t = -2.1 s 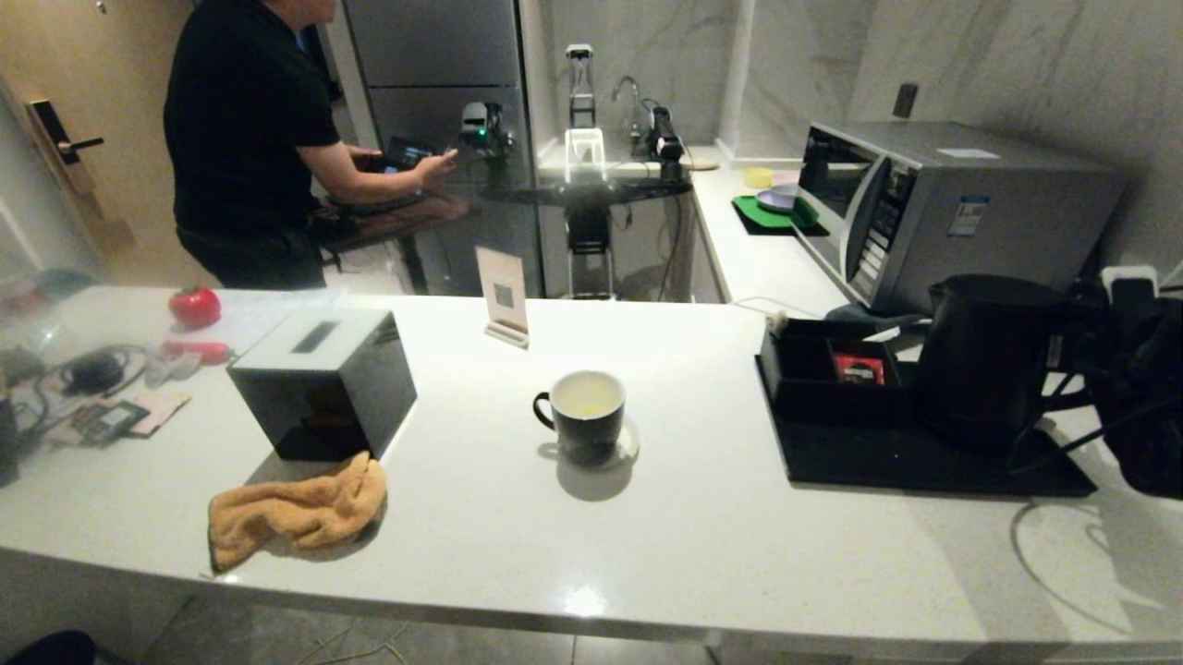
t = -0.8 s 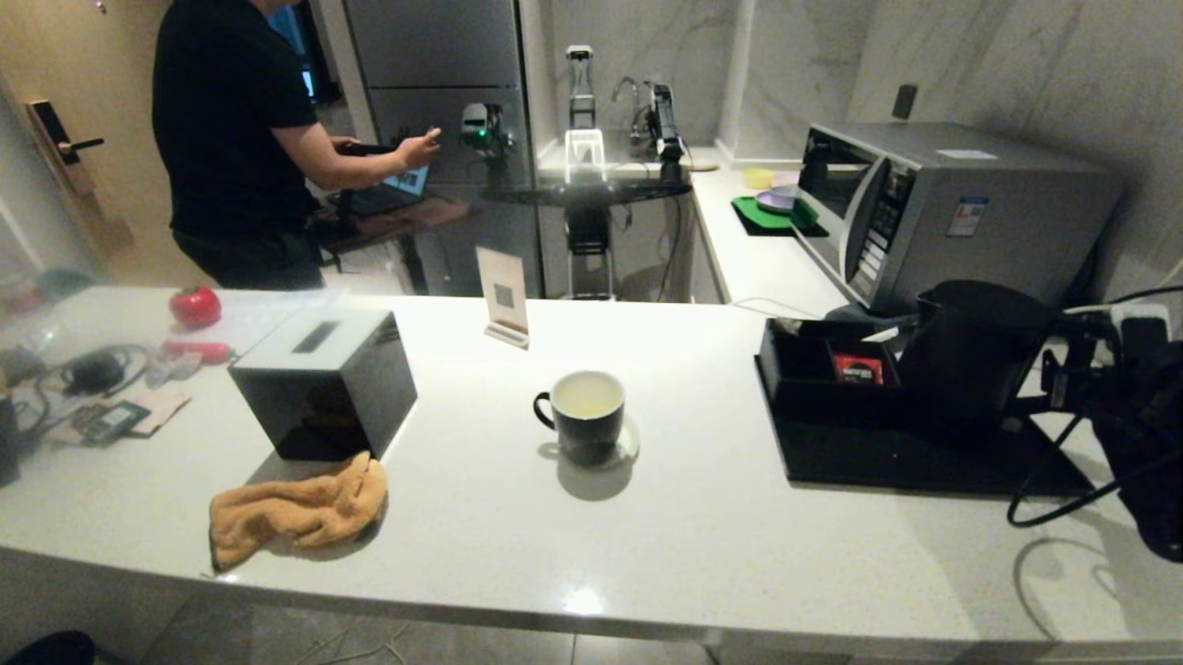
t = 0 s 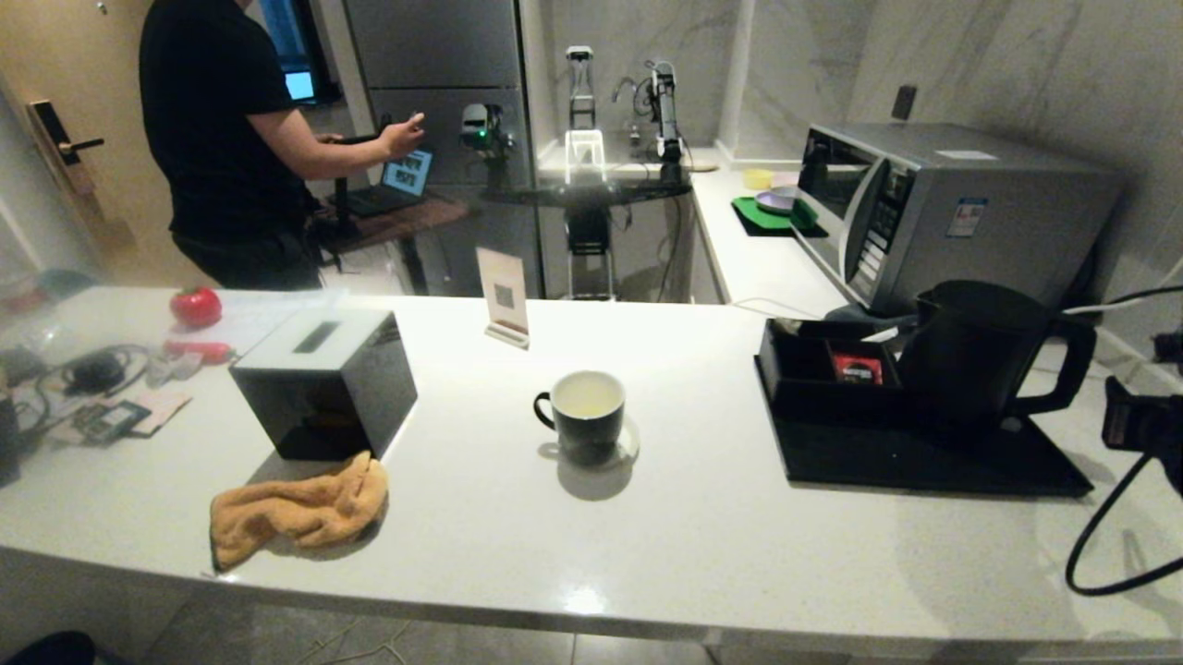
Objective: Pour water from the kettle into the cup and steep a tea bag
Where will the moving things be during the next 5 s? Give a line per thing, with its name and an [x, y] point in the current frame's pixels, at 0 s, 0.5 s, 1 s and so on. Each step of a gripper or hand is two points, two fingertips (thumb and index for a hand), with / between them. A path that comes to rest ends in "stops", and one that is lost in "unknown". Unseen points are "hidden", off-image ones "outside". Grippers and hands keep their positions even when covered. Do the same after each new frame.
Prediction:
human hand on the right: [420, 115]/[422, 131] [420, 113]/[422, 129] [413, 111]/[416, 129] [414, 123]/[415, 140] [415, 139]/[413, 156] [413, 151]/[409, 168] [411, 156]/[406, 173] [408, 160]/[404, 177] stops
robot's right gripper: [1111, 383]/outside outside outside outside outside outside outside outside outside stops

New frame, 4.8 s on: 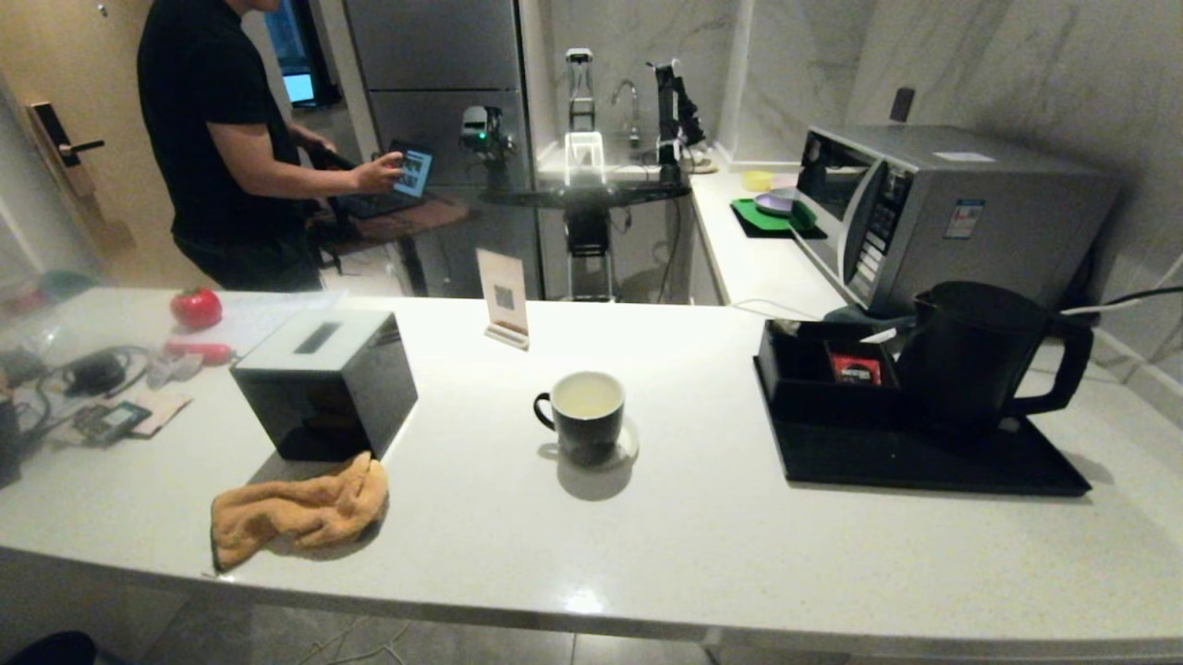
human hand on the right: [401, 153]/[401, 172] [401, 153]/[402, 170] [399, 141]/[402, 160] [410, 126]/[413, 143] [425, 131]/[429, 146] [440, 146]/[441, 160] [454, 161]/[452, 173] [462, 172]/[457, 183] [460, 172]/[457, 183] [462, 175]/[457, 184] [458, 164]/[455, 175]
human hand on the left: [327, 140]/[336, 151] [327, 140]/[336, 151] [324, 140]/[334, 151] [318, 139]/[327, 148] outside outside [364, 145]/[373, 154] stops
robot's right gripper: outside outside outside outside [1048, 352]/[1050, 351] [890, 283]/[892, 282] [799, 280]/[817, 276] [766, 301]/[817, 289] [772, 307]/[838, 292] [770, 316]/[840, 300] [776, 322]/[846, 304]

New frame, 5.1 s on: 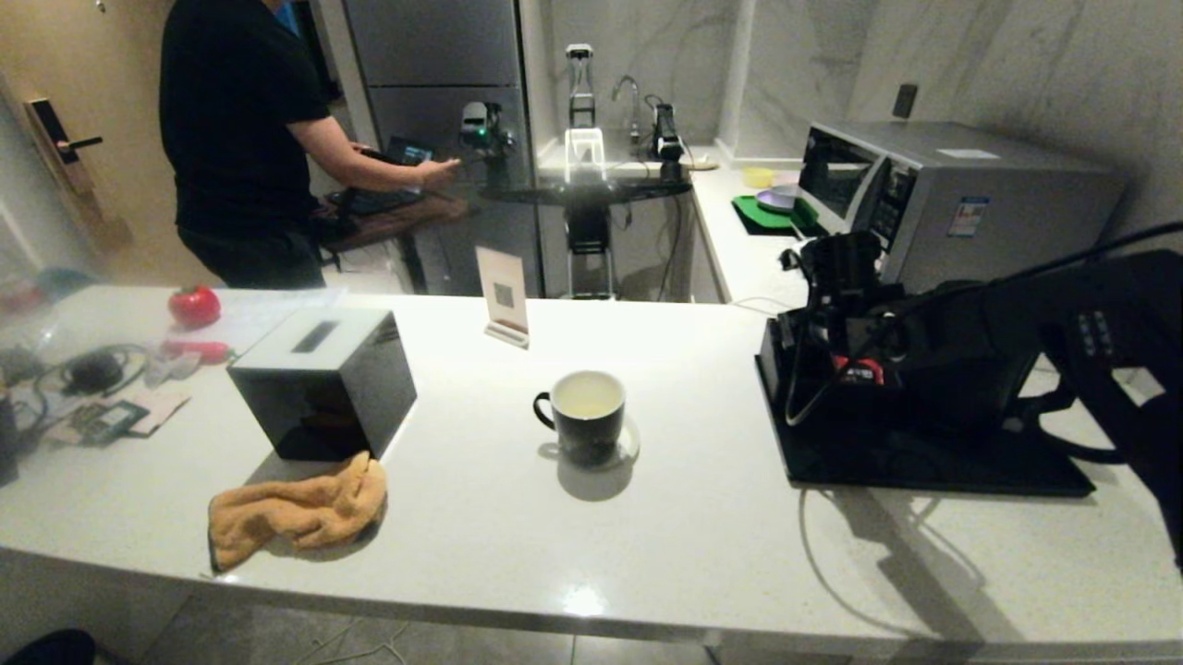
human hand on the right: [457, 161]/[455, 172] [432, 140]/[433, 152] [407, 116]/[412, 129] [394, 114]/[401, 128] [385, 116]/[393, 131] [378, 121]/[387, 136] [374, 119]/[384, 134] [374, 108]/[385, 123] [379, 110]/[389, 125] [383, 117]/[392, 131] [387, 125]/[395, 138]
human hand on the left: [362, 146]/[372, 153] outside outside outside outside [338, 137]/[348, 144] stops
robot's right gripper: [777, 322]/[848, 305] [773, 312]/[845, 299] [769, 316]/[840, 305] [770, 314]/[841, 306] [774, 320]/[847, 314] [779, 314]/[853, 312] [784, 318]/[859, 322] [779, 311]/[853, 322] [761, 308]/[831, 322] [758, 316]/[828, 329] [768, 315]/[838, 328]

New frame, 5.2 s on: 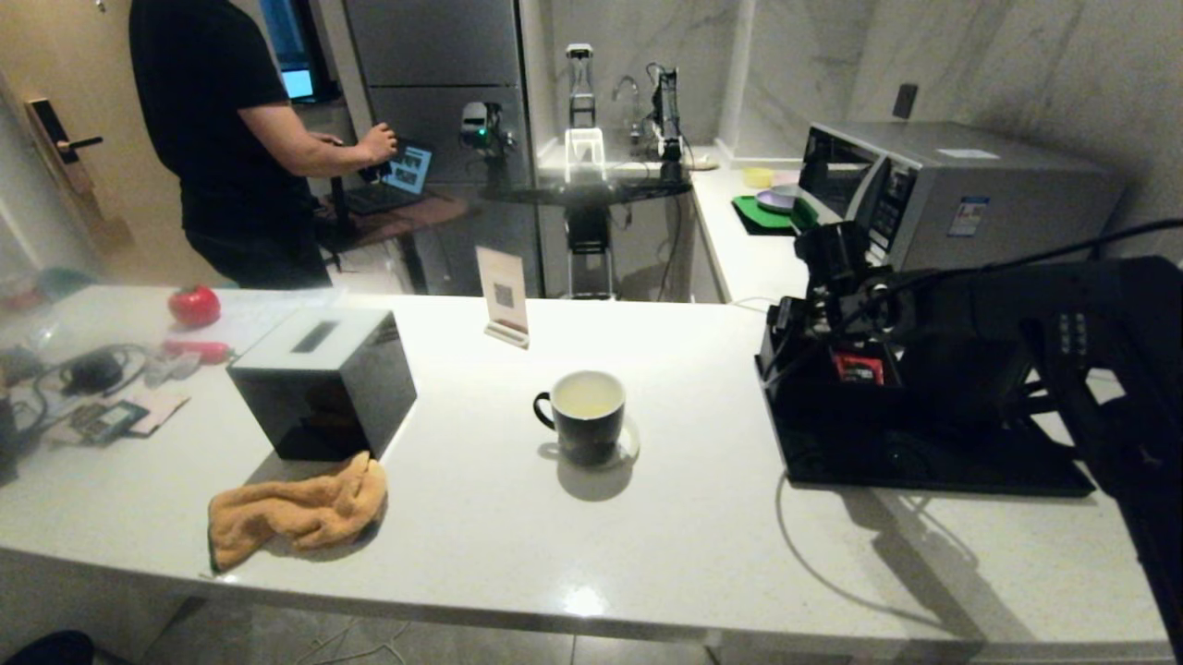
human hand on the right: [388, 127]/[396, 140] [397, 115]/[404, 132] [413, 129]/[414, 146] [417, 132]/[421, 150] [417, 133]/[426, 151] [419, 134]/[427, 150] [420, 129]/[426, 146] [412, 113]/[420, 129] [394, 103]/[405, 118] [373, 98]/[385, 111] [341, 101]/[354, 115]
robot's right gripper: [772, 315]/[842, 328] [777, 316]/[848, 328] [775, 318]/[846, 327] [774, 321]/[845, 330] [781, 323]/[842, 331] [807, 328]/[810, 328] [806, 323]/[809, 323] [810, 301]/[812, 301] [817, 286]/[819, 286] [827, 264]/[830, 265] [868, 219]/[872, 219]

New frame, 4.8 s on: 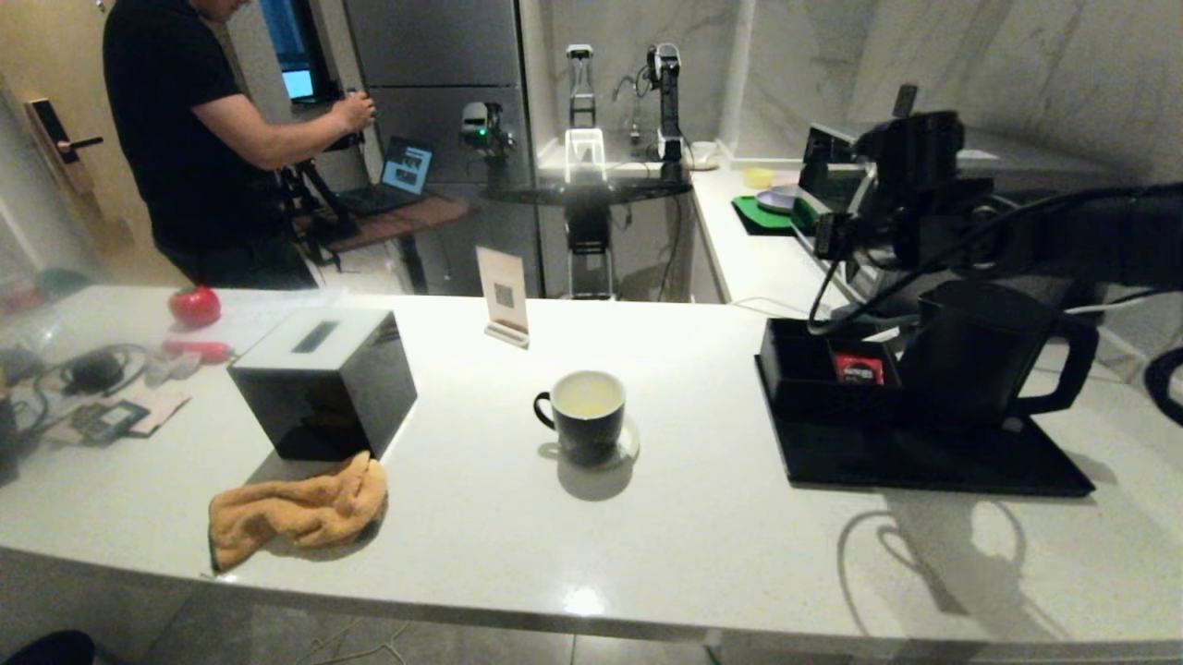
tea bag with string and tag: hidden hidden [1057, 188] hidden hidden [1174, 288] [1106, 209] [1009, 160] [919, 142] [833, 130] [765, 129]
human hand on the right: [360, 94]/[373, 107] [313, 112]/[326, 126] [270, 126]/[287, 133] [281, 143]/[300, 151] [292, 150]/[312, 159] [332, 165]/[346, 174] [346, 171]/[359, 181] [367, 182]/[376, 192] [382, 196]/[391, 206] [392, 211]/[403, 220] [385, 204]/[393, 216]
robot's left gripper: outside outside outside outside outside outside outside outside [8, 654]/[11, 655] [124, 458]/[126, 459] [381, 329]/[384, 330]
robot's right gripper: [846, 235]/[849, 235] [916, 200]/[920, 200] [1048, 195]/[1053, 194] outside outside outside [1078, 223]/[1081, 221] [986, 158]/[989, 156] [881, 124]/[884, 122] [807, 123]/[810, 121] [749, 139]/[752, 137]

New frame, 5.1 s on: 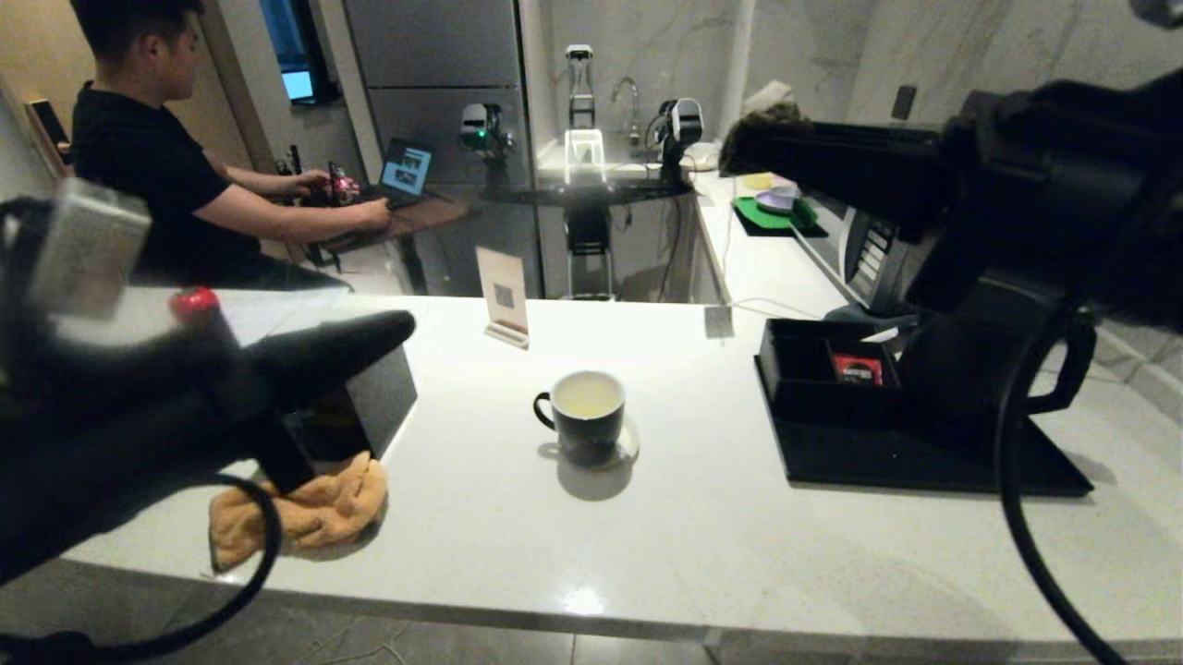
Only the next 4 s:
tea bag with string and tag: [758, 129] [711, 138] [677, 142] [675, 146] [678, 150] [688, 153] [694, 162] [698, 179] [701, 196]
human hand on the left: [323, 175]/[333, 188] [308, 165]/[317, 176] [320, 176]/[329, 187] [321, 180]/[330, 191] [320, 183]/[329, 194] [313, 189]/[322, 200] [308, 193]/[317, 203] stops
robot's left gripper: [413, 322]/[415, 323] [539, 280]/[586, 305] [566, 276]/[637, 313] [602, 265]/[685, 308] [634, 279]/[723, 329] [642, 279]/[733, 332] [665, 292]/[727, 329] [695, 312]/[697, 313] [691, 311]/[693, 312]
robot's right gripper: [741, 138]/[744, 136] [696, 146]/[700, 144] [665, 142]/[668, 140] [659, 160]/[662, 158] [665, 158]/[669, 156] [676, 157]/[680, 155] [679, 155]/[682, 153] [684, 166]/[688, 164] [684, 179]/[687, 176]

